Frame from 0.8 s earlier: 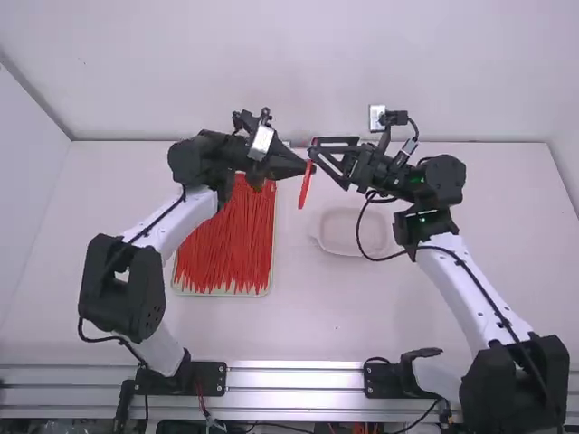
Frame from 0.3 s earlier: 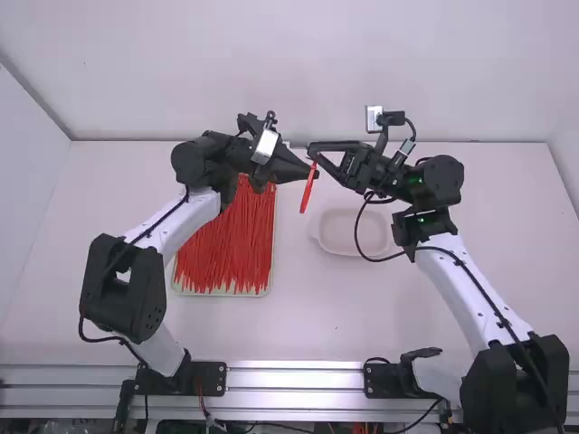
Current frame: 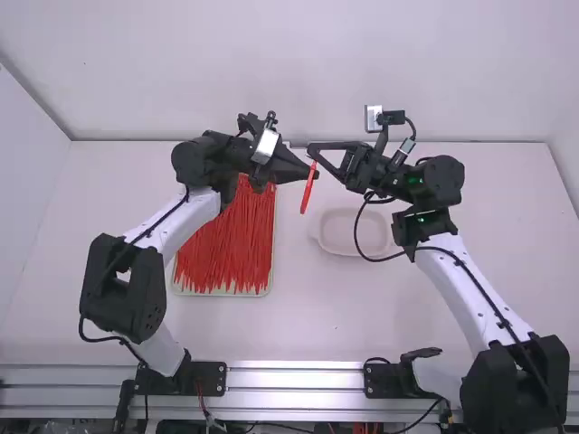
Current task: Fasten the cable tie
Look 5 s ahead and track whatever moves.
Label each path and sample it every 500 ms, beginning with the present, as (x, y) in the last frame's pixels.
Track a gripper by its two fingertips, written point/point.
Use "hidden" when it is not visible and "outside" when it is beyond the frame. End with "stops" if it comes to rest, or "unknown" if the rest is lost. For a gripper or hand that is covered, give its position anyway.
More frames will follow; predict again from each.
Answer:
red cable tie: (310, 182) (309, 181) (313, 172) (315, 158) (317, 145) (315, 149) (307, 146) (289, 130) (289, 126) (286, 118) (296, 112)
robot's left gripper: (318, 175)/(318, 175) (318, 173)/(318, 173) (321, 168)/(321, 168) (328, 169)/(328, 169) (327, 173)/(327, 173) (327, 184)/(327, 184) (306, 173)/(306, 173) (291, 158)/(291, 158) (291, 154)/(291, 154) (291, 152)/(291, 152) (293, 131)/(289, 162)
robot's right gripper: (310, 148)/(310, 148) (317, 145)/(317, 145) (323, 134)/(323, 134) (316, 116)/(316, 116) (308, 82)/(308, 82) (313, 64)/(318, 60) (321, 86)/(324, 82) (304, 124)/(308, 125) (281, 135)/(286, 133) (282, 132)/(282, 132) (289, 131)/(289, 131)

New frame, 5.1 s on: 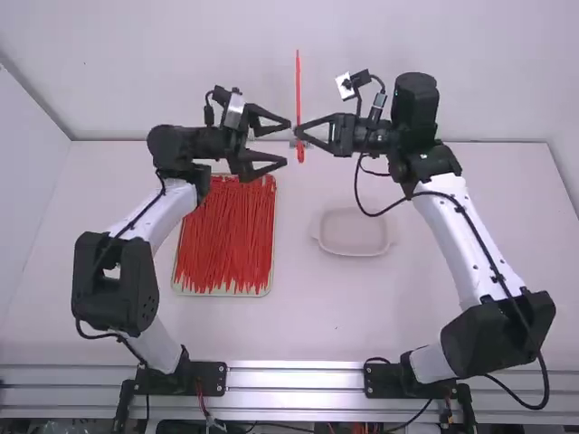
red cable tie: (299, 110) (318, 138) (339, 161) (346, 186) (348, 210) (346, 223) stops
robot's left gripper: (290, 123)/(286, 160) (278, 145)/(282, 159) (268, 176)/(281, 186) (259, 185)/(277, 195) (259, 189)/(277, 198) (258, 189)/(276, 198) (241, 192)/(267, 200) (219, 193)/(251, 198) (205, 192)/(236, 195) (188, 191)/(213, 193) (177, 199)/(189, 200)
robot's right gripper: (296, 131)/(296, 131) (318, 158)/(318, 158) (335, 171)/(335, 171) (343, 200)/(343, 200) (342, 215)/(348, 215) (335, 212)/(367, 217) (344, 211)/(379, 216) (342, 217)/(381, 221) (352, 216)/(387, 219) (400, 217)/(425, 218) (405, 252)/(415, 252)

